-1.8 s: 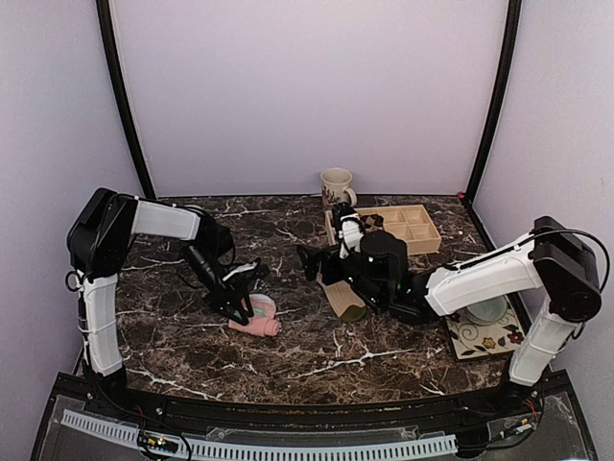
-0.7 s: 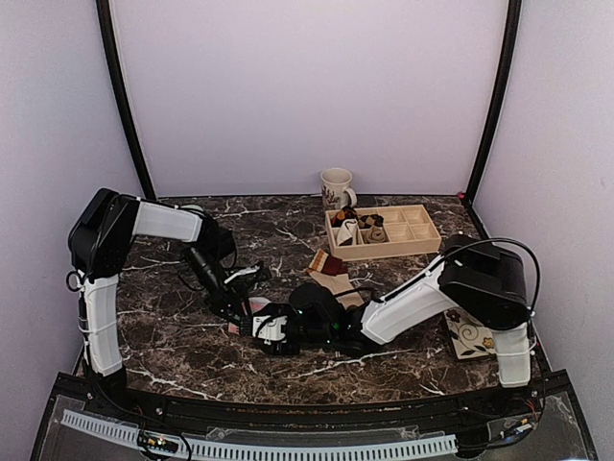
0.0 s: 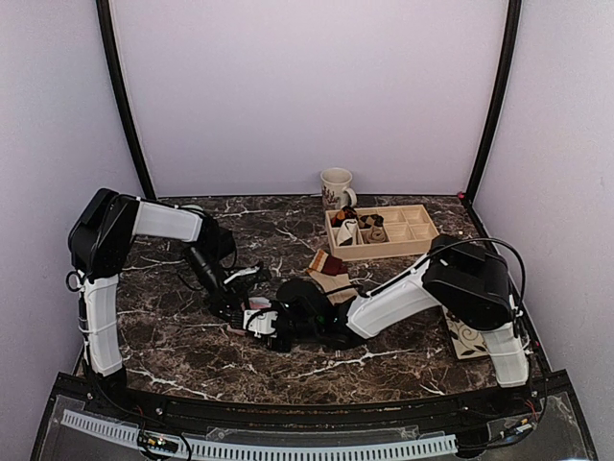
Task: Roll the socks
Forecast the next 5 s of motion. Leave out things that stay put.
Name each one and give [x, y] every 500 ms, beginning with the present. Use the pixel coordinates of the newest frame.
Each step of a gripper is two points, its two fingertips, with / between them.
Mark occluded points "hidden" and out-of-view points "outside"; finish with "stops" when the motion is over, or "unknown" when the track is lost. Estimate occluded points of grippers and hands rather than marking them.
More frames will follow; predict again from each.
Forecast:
pink rolled sock: [252, 317] [249, 316] [251, 308] [256, 306] [260, 305] [263, 305] [265, 309] [264, 318] [260, 326] hidden hidden
robot's left gripper: [250, 321]/[244, 329] [215, 296]/[212, 317] [211, 303]/[207, 331] [234, 298]/[226, 328] [245, 296]/[237, 322] [249, 303]/[249, 305] [252, 309]/[251, 311] [250, 322]/[249, 323] [247, 330]/[246, 331] stops
robot's right gripper: [248, 332]/[249, 323] [249, 325]/[251, 318] [250, 315]/[252, 310] [252, 309]/[255, 307] [254, 307]/[257, 306] [255, 303]/[266, 299] [277, 303]/[294, 293] [268, 252]/[299, 228] [276, 292]/[302, 251] [262, 337]/[269, 303] [255, 352]/[255, 324]

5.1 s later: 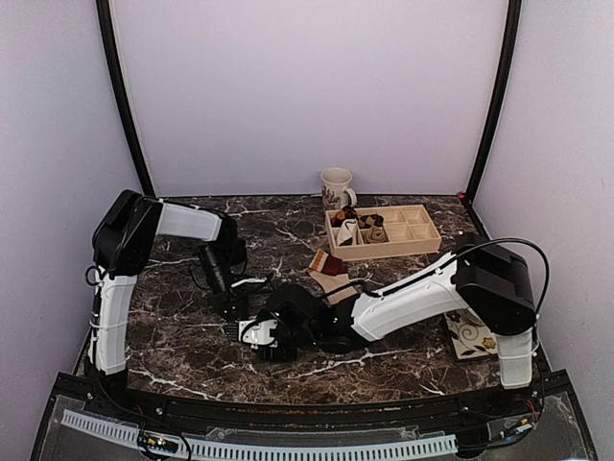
pink rolled sock: hidden [251, 327] [247, 322] [249, 315] [255, 311] [263, 310] [270, 307] [270, 303] [262, 277] [261, 221] [263, 207]
robot's left gripper: [245, 333]/[245, 333] [245, 330]/[241, 333] [214, 296]/[211, 310] [221, 297]/[219, 317] [229, 292]/[221, 323] [250, 301]/[243, 325] [258, 294]/[253, 316] [263, 296]/[262, 300] [243, 260]/[243, 265] [256, 221]/[256, 224] [260, 212]/[259, 214]
robot's right gripper: [255, 349]/[255, 323] [254, 341]/[256, 326] [250, 327]/[252, 320] [253, 317]/[256, 312] [258, 311]/[261, 308] [259, 309]/[262, 307] [260, 305]/[263, 304] [269, 299]/[278, 296] [300, 237]/[326, 228] [283, 202]/[307, 194] [257, 204]/[275, 190]

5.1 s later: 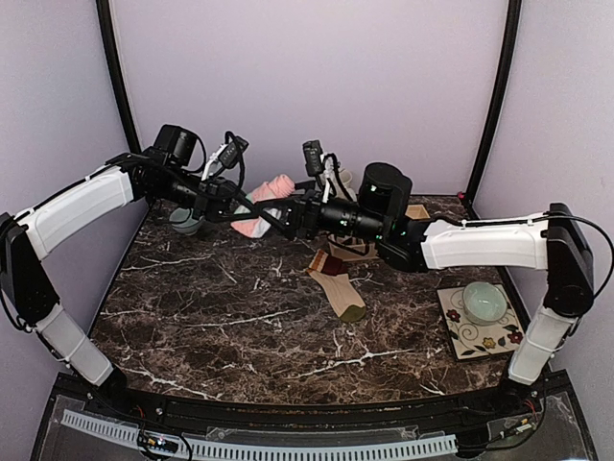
pink rolled sock: [263, 206] [266, 204] [266, 194] [266, 192] [290, 190] [369, 199] [391, 202] [391, 206] [390, 215] hidden hidden
wooden compartment tray: [383, 231] [383, 231] [383, 231] [383, 231] [383, 231] [383, 231] [383, 231] [383, 231] [383, 231] [378, 234] [358, 241]
robot's left gripper: [260, 212]/[258, 213] [265, 215]/[261, 214] [263, 201]/[258, 199] [262, 199]/[256, 197] [265, 188]/[235, 175] [222, 206]/[237, 218] [208, 214]/[226, 231] [214, 209]/[231, 223] stops
robot's right gripper: [256, 206]/[272, 192] [253, 194]/[262, 176] [257, 180]/[255, 167] [259, 179]/[259, 172] [287, 172]/[290, 167] [368, 186]/[376, 184] [390, 188]/[397, 187] [388, 190]/[394, 189] [386, 201]/[393, 200] [378, 212]/[384, 211] [334, 225]/[341, 224]

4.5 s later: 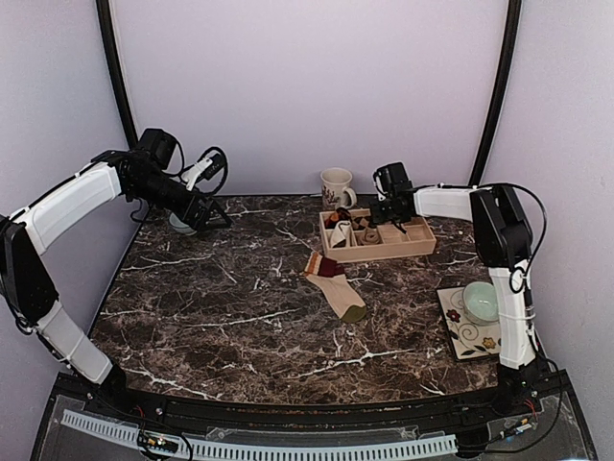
pink rolled sock: hidden hidden [342, 232] [341, 231] [340, 230] [339, 229] [342, 227] [345, 225] [343, 223] [322, 223] [315, 223]
beige striped sock: [335, 287] [328, 292] [322, 298] stops
wooden compartment tray: [377, 234] [356, 242] [336, 249] [331, 251] [331, 251] [331, 251] [334, 249] [338, 247] [335, 246] [312, 245] [304, 244]
robot's left gripper: [213, 210]/[231, 223] [213, 210]/[230, 224] [217, 230]/[234, 243] [242, 260]/[257, 270] [262, 265]/[272, 272] [263, 269]/[271, 275] [269, 259]/[278, 265] [266, 254]/[277, 261] [224, 243]/[241, 258] [197, 237]/[216, 248] [170, 234]/[193, 244]
robot's right gripper: [375, 212]/[382, 211] [334, 225]/[341, 224] [328, 222]/[352, 220] [342, 201]/[367, 201] [351, 208]/[358, 208] [341, 214]/[346, 214] [337, 216]/[356, 217] [369, 212]/[393, 217] [379, 251]/[400, 255] [343, 259]/[364, 262] [285, 282]/[310, 275]

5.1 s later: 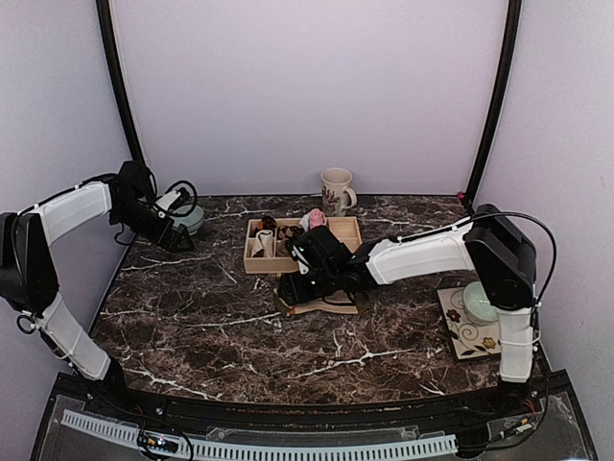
beige striped sock: [320, 299] [320, 299] [319, 299] [314, 298] [312, 298] [306, 292] [292, 276] [289, 266] stops
robot's left gripper: [170, 237]/[192, 247] [176, 240]/[195, 251] [202, 253]/[212, 263] [249, 279]/[257, 294] [261, 286]/[268, 299] [268, 299]/[269, 302] [244, 313]/[245, 321] [223, 279]/[231, 308] [188, 250]/[205, 280] [194, 268]/[207, 296] [193, 269]/[207, 296]
robot's right gripper: [280, 291]/[303, 285] [283, 292]/[286, 291] [263, 314]/[277, 308] [338, 285]/[358, 285] [347, 296]/[359, 295] [344, 287]/[344, 287] [307, 228]/[307, 228] [310, 230]/[335, 220] [280, 274]/[294, 265] [273, 279]/[282, 272] [278, 289]/[281, 286]

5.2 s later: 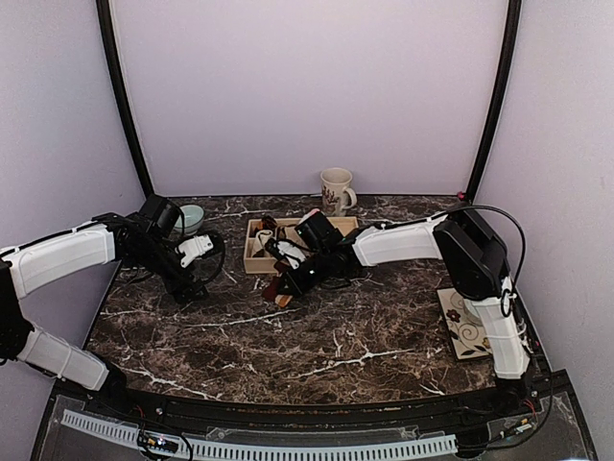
beige striped sock: [289, 267] [289, 267] [288, 270] [289, 280] [293, 297] [297, 320] [301, 329] [303, 333] [304, 337] stops
robot's left gripper: [193, 268]/[207, 296] [194, 269]/[208, 296] [194, 269]/[207, 295] [194, 268]/[208, 294] [198, 266]/[212, 291] [236, 273]/[246, 294] [272, 294]/[280, 313] [282, 295]/[290, 312] [283, 290]/[292, 311] [294, 277]/[306, 296] [304, 289]/[309, 295]
robot's right gripper: [277, 291]/[277, 291] [278, 286]/[287, 280] [282, 290]/[288, 286] [283, 294]/[283, 294] [280, 335]/[280, 335] [290, 353]/[292, 348] [303, 366]/[306, 360] [326, 370]/[330, 363] [343, 330]/[381, 306] [351, 314]/[391, 300] [353, 308]/[389, 297]

